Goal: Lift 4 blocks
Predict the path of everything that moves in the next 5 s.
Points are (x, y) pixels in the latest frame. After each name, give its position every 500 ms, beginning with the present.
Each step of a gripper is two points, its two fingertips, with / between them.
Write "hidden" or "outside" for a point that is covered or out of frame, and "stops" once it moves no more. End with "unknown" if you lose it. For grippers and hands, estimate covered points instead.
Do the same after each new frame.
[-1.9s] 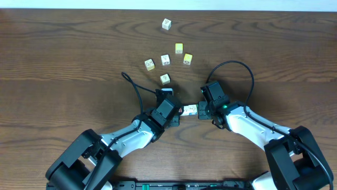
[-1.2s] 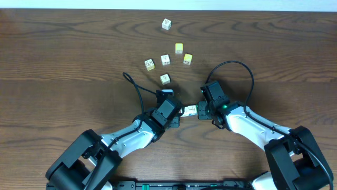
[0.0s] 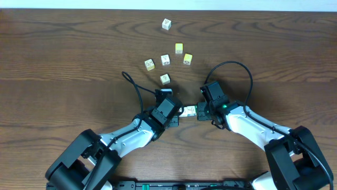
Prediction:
robot's left gripper: (177, 111)/(177, 111) (178, 111)/(178, 111) (178, 111)/(179, 111) (179, 111)/(180, 111) (179, 111)/(180, 111) (173, 108)/(174, 108) (152, 95)/(153, 95) (147, 94)/(147, 94) (147, 94)/(147, 94) (128, 73)/(139, 72) (95, 83)/(118, 84)
robot's right gripper: (203, 110)/(203, 110) (205, 110)/(205, 110) (205, 110)/(205, 110) (207, 109)/(207, 109) (207, 109)/(207, 109) (207, 109)/(207, 109) (206, 109)/(206, 109) (208, 109)/(208, 109) (212, 104)/(214, 104) (203, 69)/(227, 67) (213, 57)/(239, 56)

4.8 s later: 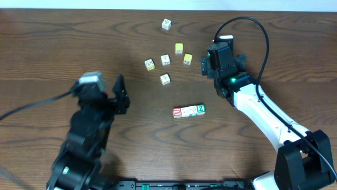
robot's left gripper: (105, 76)/(126, 76) (91, 88)/(115, 89) (92, 89)/(116, 90) (84, 92)/(108, 90) (46, 86)/(76, 80) (65, 96)/(92, 94) (78, 102)/(101, 99) (87, 105)/(109, 105) stops
robot's right gripper: (210, 58)/(237, 57) (213, 59)/(240, 58) (213, 60)/(239, 59) (213, 60)/(239, 59) (213, 60)/(239, 59) (212, 60)/(239, 59) (212, 60)/(239, 59) (212, 60)/(239, 59) (212, 60)/(239, 59) (214, 65)/(241, 62) (256, 61)/(291, 66)

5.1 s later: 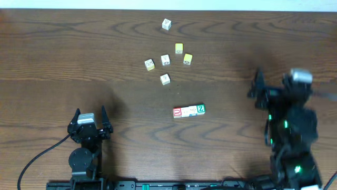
robot's right gripper: (257, 72)/(291, 77) (247, 99)/(278, 97) (241, 105)/(271, 103) (240, 108)/(268, 107) stops

